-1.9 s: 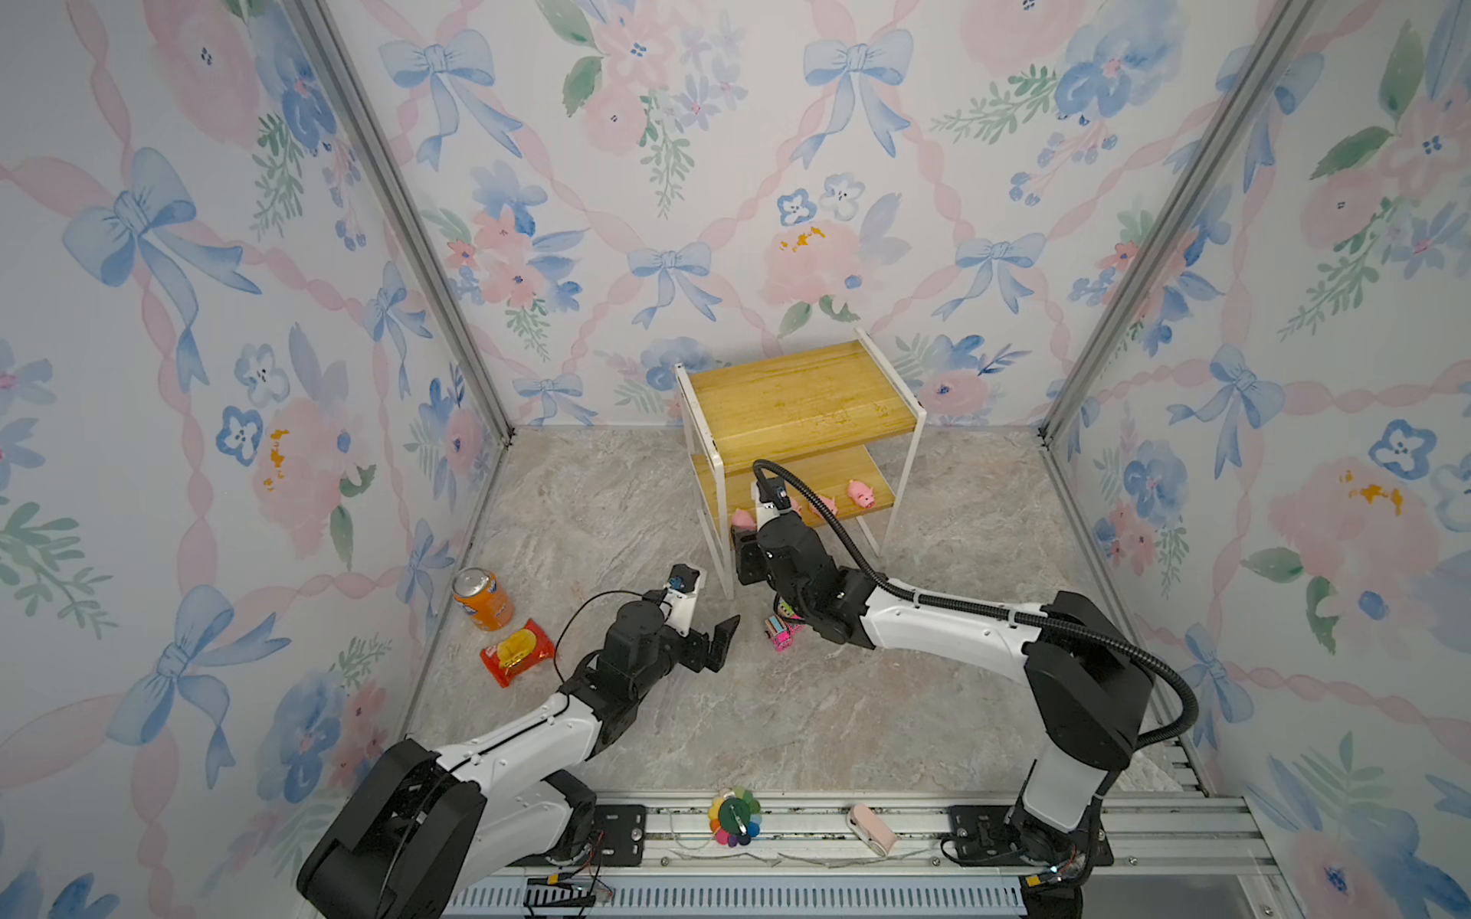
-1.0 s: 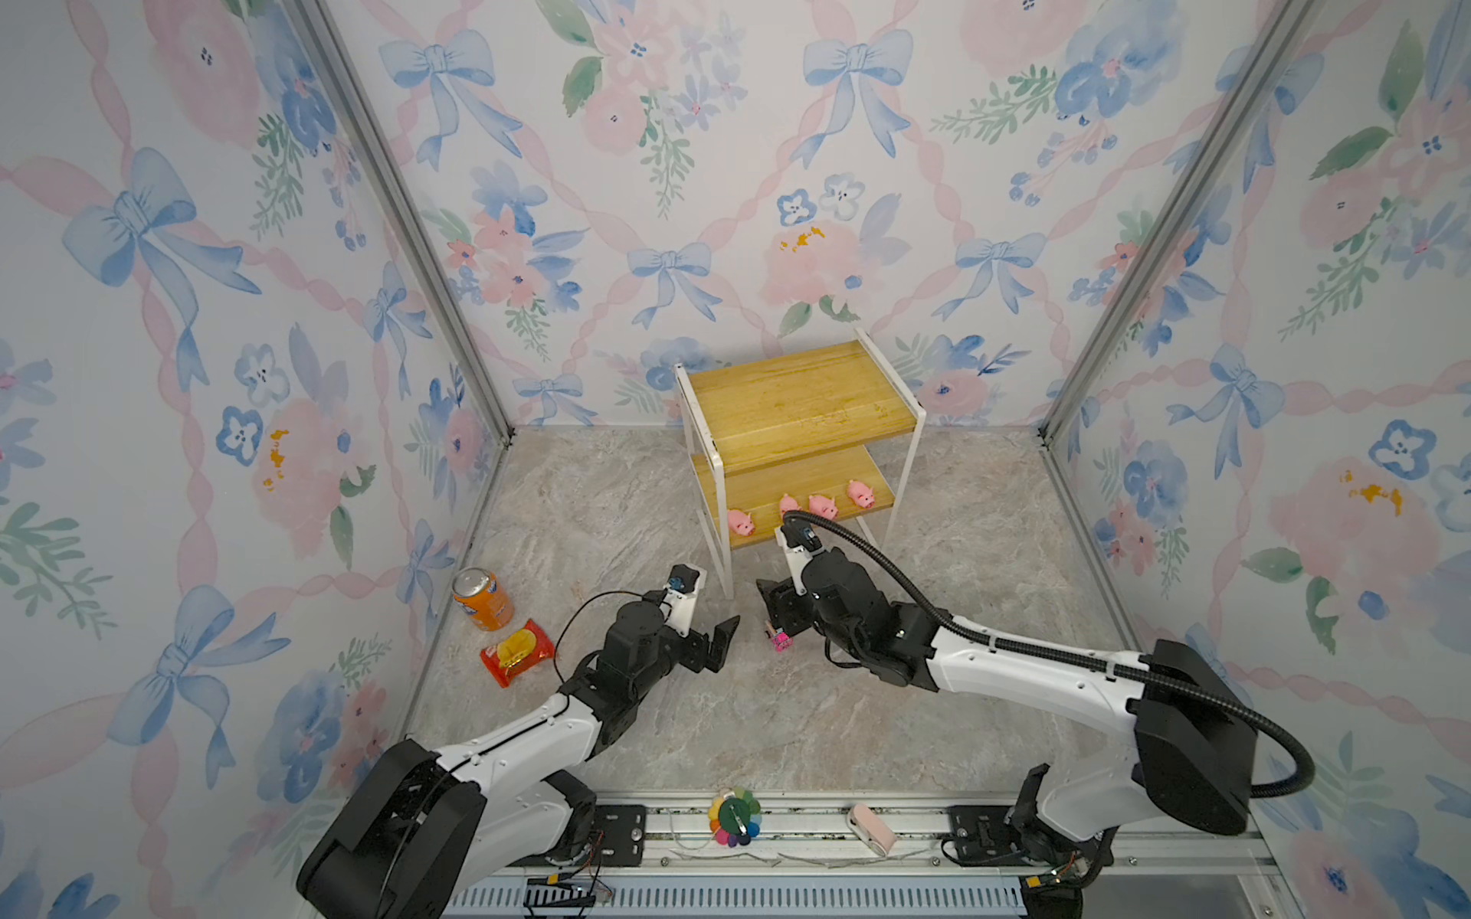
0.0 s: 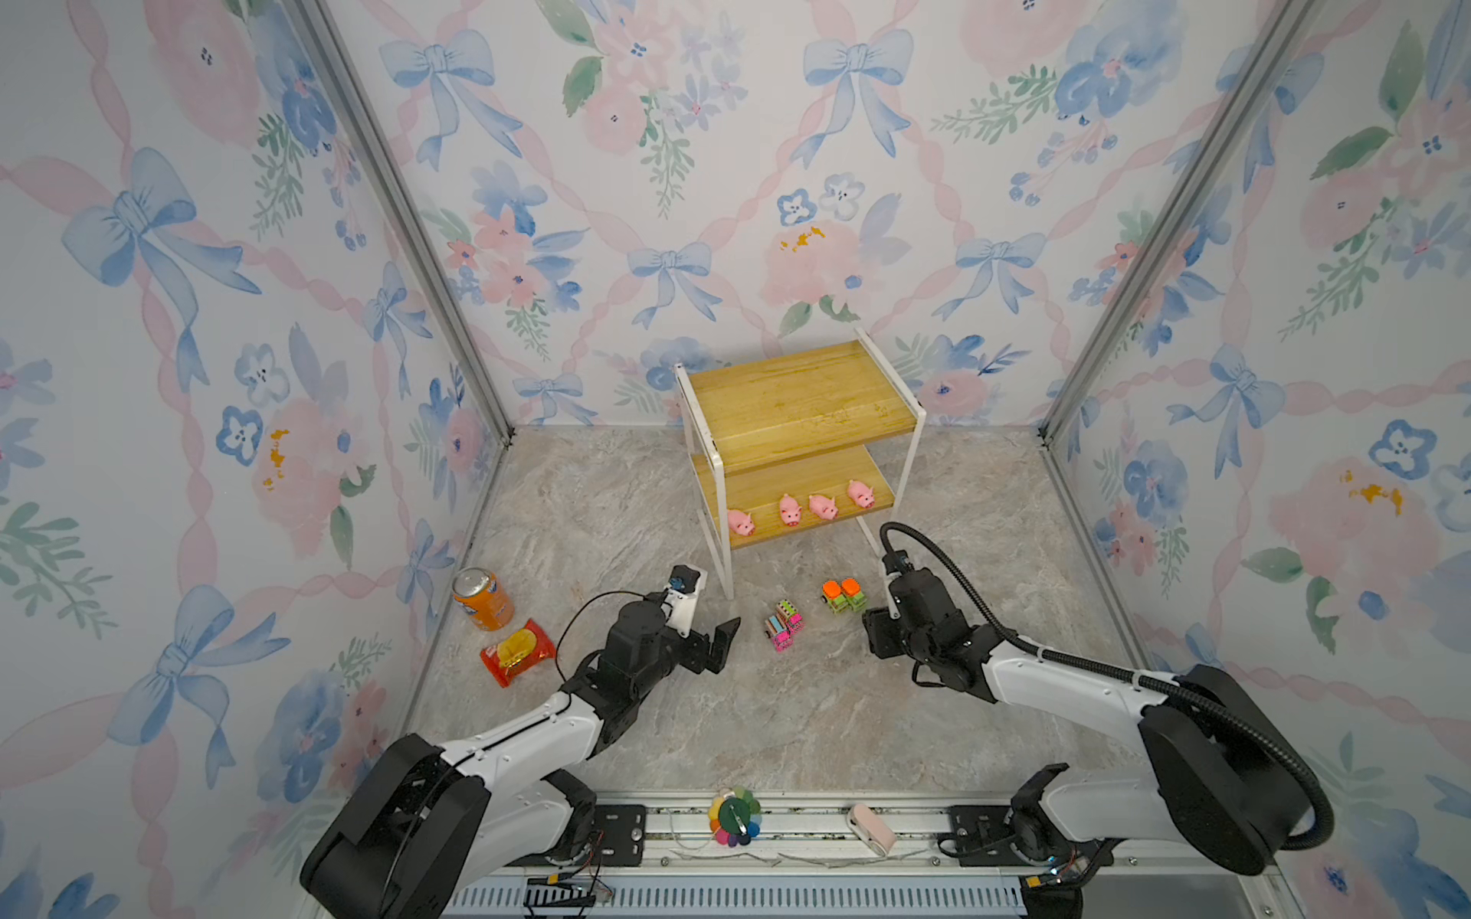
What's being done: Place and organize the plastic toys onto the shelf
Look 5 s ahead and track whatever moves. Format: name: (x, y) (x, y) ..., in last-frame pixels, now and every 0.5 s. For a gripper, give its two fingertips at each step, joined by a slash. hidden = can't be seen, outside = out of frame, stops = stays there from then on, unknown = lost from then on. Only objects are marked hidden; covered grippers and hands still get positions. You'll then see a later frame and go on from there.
orange and green toy truck: (853, 593) (853, 593) (852, 593) (847, 591) (846, 590) (847, 589) (852, 582) (897, 484) (893, 399) (886, 388) (881, 394)
right gripper: (864, 611)/(887, 602) (850, 599)/(873, 590) (845, 595)/(866, 584) (839, 595)/(858, 585) (837, 595)/(855, 586) (838, 594)/(857, 584) (843, 589)/(863, 578) (881, 494)/(910, 485) (879, 408)/(905, 401) (874, 399)/(898, 391) (872, 403)/(893, 394)

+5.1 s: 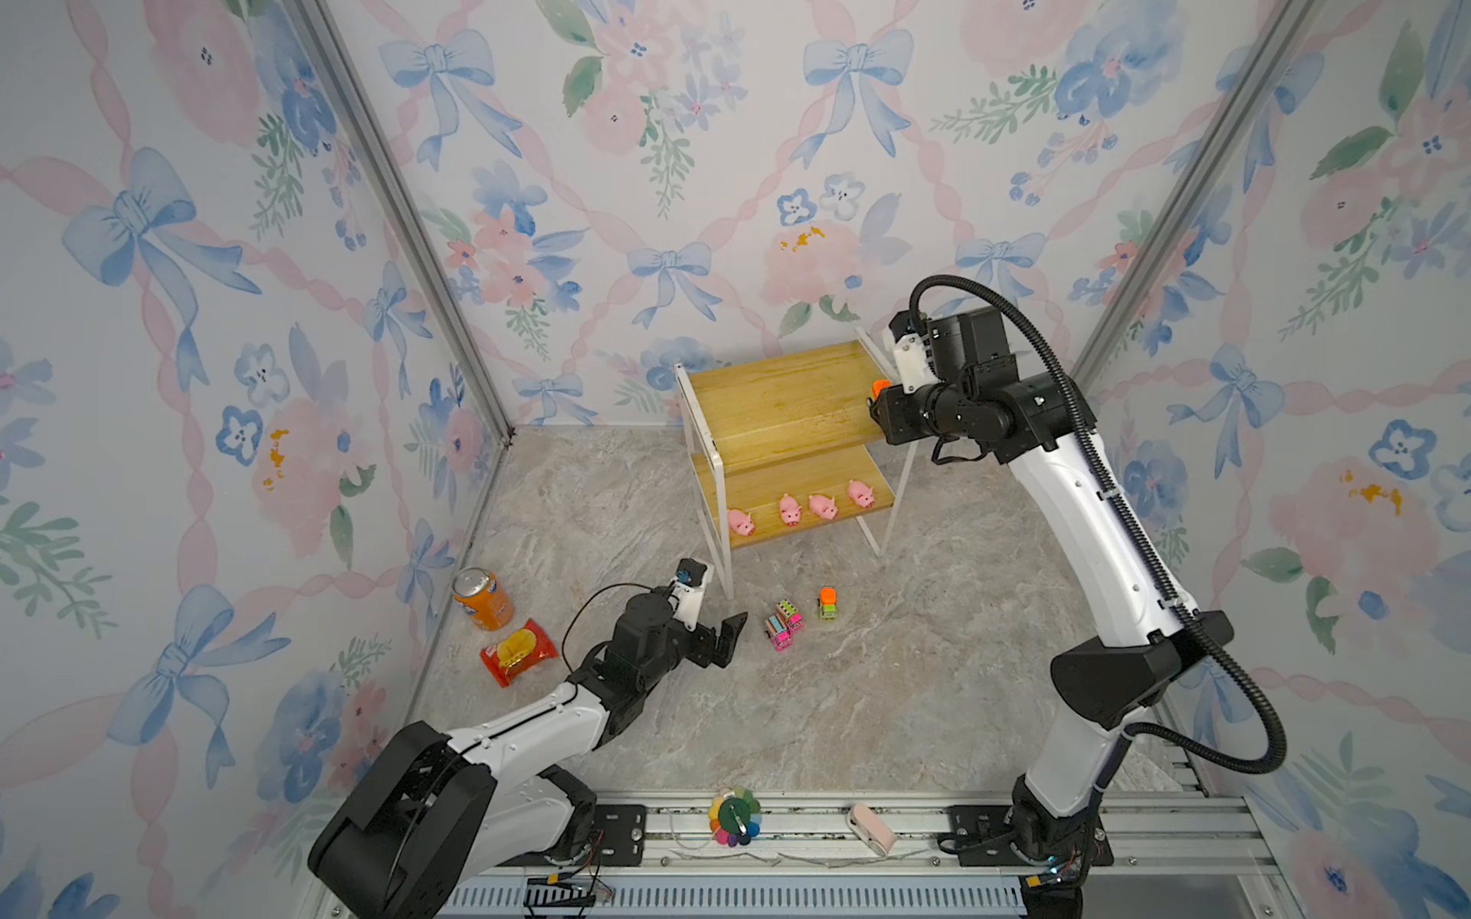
orange and green toy truck: (827, 602) (827, 602) (827, 602) (827, 602) (827, 602) (827, 602) (827, 602) hidden hidden (825, 588) (839, 513)
right gripper: (871, 404)/(892, 395) (860, 407)/(883, 397) (850, 409)/(887, 397) (876, 455)/(912, 443) (840, 612)/(872, 598) (824, 621)/(850, 612) (814, 600)/(841, 593) (814, 598)/(836, 593) (815, 597)/(836, 593) (816, 595)/(837, 587) (825, 524)/(853, 513)

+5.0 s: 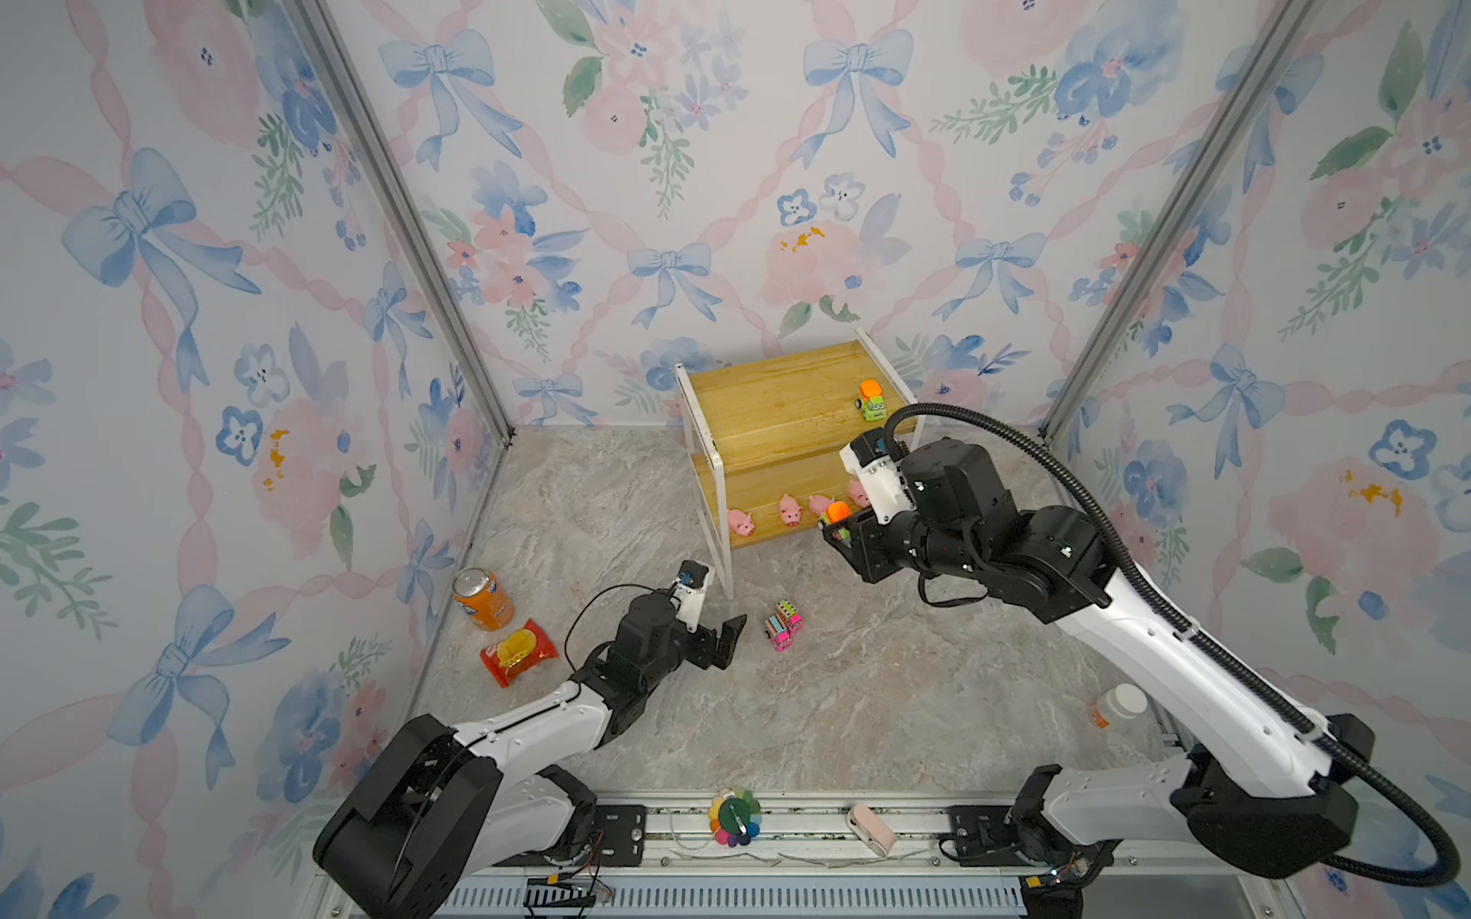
orange and green toy truck: (837, 519) (869, 422) (837, 407) stops
right gripper: (823, 531)/(850, 519) (851, 434)/(883, 424) (821, 417)/(851, 410) (819, 413)/(847, 406) (821, 412)/(850, 405) (813, 413)/(846, 406) (824, 430)/(861, 421) (842, 552)/(877, 543) (808, 646)/(835, 630) (798, 618)/(823, 606) (785, 616)/(806, 602)

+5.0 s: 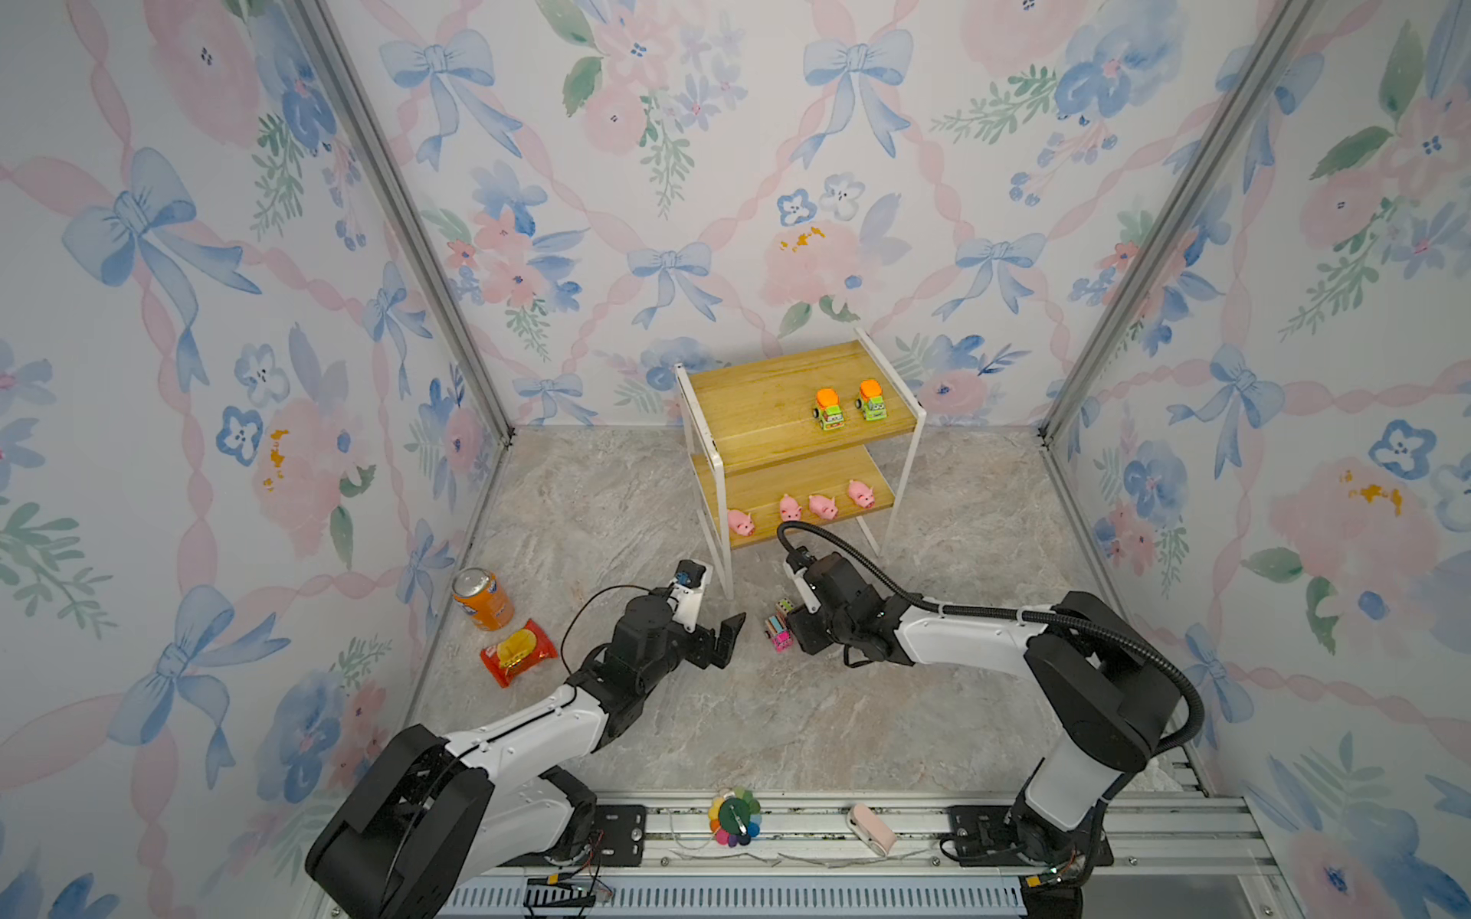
pink and green toy truck: (788, 613) hidden hidden (773, 523) (799, 440) (798, 423) hidden hidden hidden (804, 430) (804, 430)
right gripper: (784, 616)/(804, 602) (777, 613)/(795, 602) (779, 616)/(798, 604) (760, 532)/(785, 520) (782, 447)/(813, 439) (784, 426)/(812, 419) (777, 421)/(803, 414) (784, 427)/(812, 419) (799, 436)/(829, 428) (813, 445)/(847, 436) (806, 522)/(837, 510)

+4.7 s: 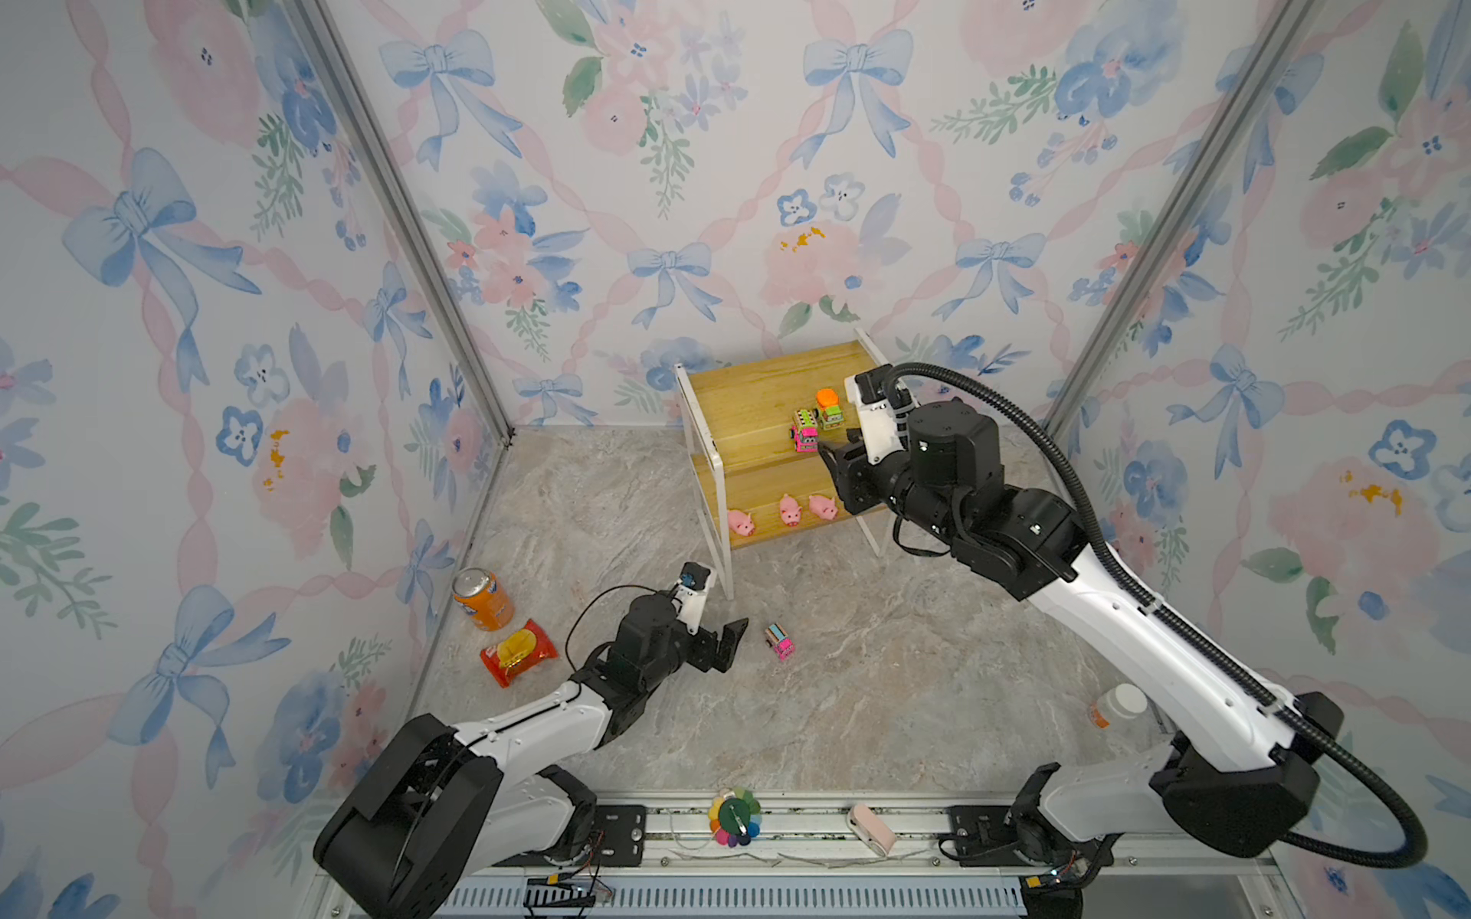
pink and blue toy truck: (779, 641) (779, 641) (779, 641) (779, 641) hidden hidden (777, 536) (784, 436) (754, 414) (749, 427) hidden
right gripper: (818, 448)/(853, 439) (800, 560)/(829, 546) (783, 662)/(805, 644) (768, 643)/(790, 630) (768, 641)/(786, 630) (764, 624)/(784, 612) (765, 546)/(789, 533) (771, 446)/(798, 436) (740, 421)/(767, 414) (735, 432)/(762, 426) (733, 434)/(758, 427)

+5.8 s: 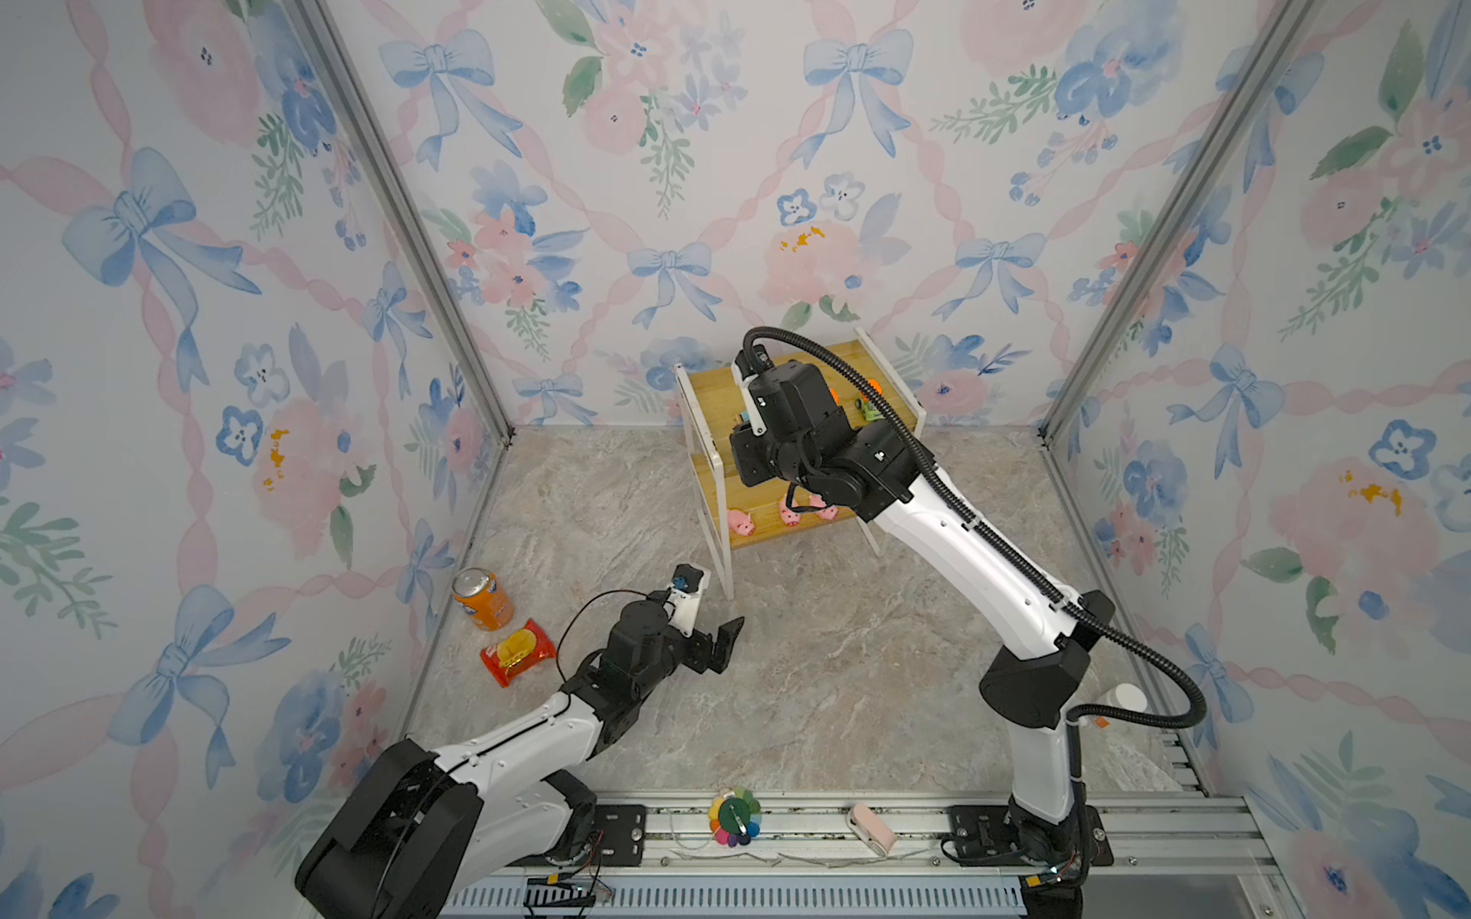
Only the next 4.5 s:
left gripper: (745, 616)/(731, 620) (745, 616)/(731, 620) (745, 616)/(731, 620) (745, 616)/(731, 620) (745, 616)/(731, 620) (745, 616)/(731, 620) (743, 614)/(728, 617) (719, 585)/(683, 568) (654, 569)/(601, 563) (637, 563)/(579, 561)
right gripper: (733, 434)/(758, 427) (738, 432)/(765, 425) (738, 438)/(763, 431) (736, 439)/(765, 432) (737, 443)/(769, 436) (737, 448)/(771, 439) (766, 457)/(800, 446) (951, 528)/(984, 526) (981, 582)/(1016, 583) (975, 567)/(1011, 570)

